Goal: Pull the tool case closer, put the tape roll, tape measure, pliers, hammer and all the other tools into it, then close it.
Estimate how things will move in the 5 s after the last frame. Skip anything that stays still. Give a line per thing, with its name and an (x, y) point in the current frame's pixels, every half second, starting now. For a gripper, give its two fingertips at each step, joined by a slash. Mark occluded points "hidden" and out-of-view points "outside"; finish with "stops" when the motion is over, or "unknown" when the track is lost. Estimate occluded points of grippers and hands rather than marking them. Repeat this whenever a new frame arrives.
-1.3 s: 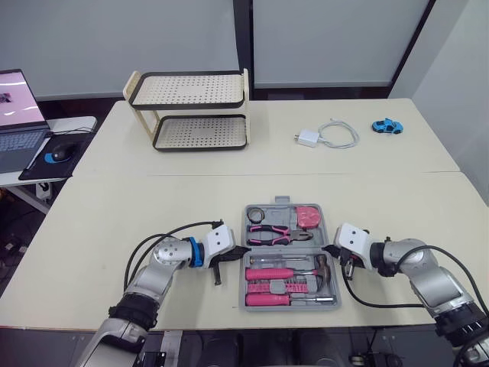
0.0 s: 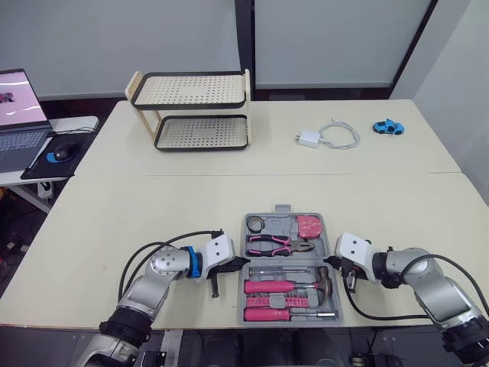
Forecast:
black tape roll: (255, 224) (256, 225) (256, 225) (256, 225) (256, 225) (256, 225) (255, 225) (254, 226) (249, 226) (244, 223) (242, 223)
left gripper: (251, 260)/(249, 262) (246, 262)/(244, 265) (259, 277)/(258, 281) (274, 300)/(273, 304) (279, 300)/(278, 303) (282, 300)/(280, 303) (281, 301)/(279, 305) (280, 302)/(278, 306) (276, 304)/(274, 307) stops
right gripper: (322, 261)/(324, 259) (331, 265)/(332, 264) (354, 265)/(355, 263) (351, 265)/(353, 262) (354, 264)/(355, 261) (347, 256)/(348, 254) (325, 240)/(327, 238) (303, 223)/(305, 222) (295, 223)/(296, 221) (289, 220)/(294, 219) (288, 223)/(298, 213)

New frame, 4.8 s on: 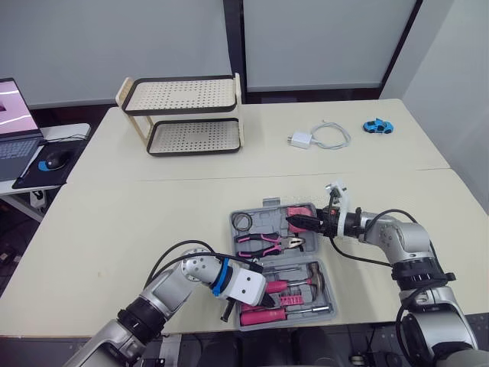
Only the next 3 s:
grey tool case: (280, 264) (280, 267) (288, 275) (289, 287) (291, 294) stops
black tape roll: (241, 222) (243, 226) (248, 239) hidden hidden hidden hidden
pink tape measure: (300, 219) (306, 222) (318, 239) hidden hidden hidden hidden
left gripper: (275, 303)/(274, 307) (272, 299)/(270, 302) (225, 299)/(223, 302) (222, 286)/(220, 289) (229, 278)/(227, 281) (242, 276)/(241, 279) (244, 273)/(242, 276)
right gripper: (286, 219)/(293, 218) (292, 229)/(307, 206) (305, 254)/(310, 221) (353, 287)/(354, 251) (367, 300)/(365, 275) (344, 290)/(341, 285) (343, 291)/(339, 285)

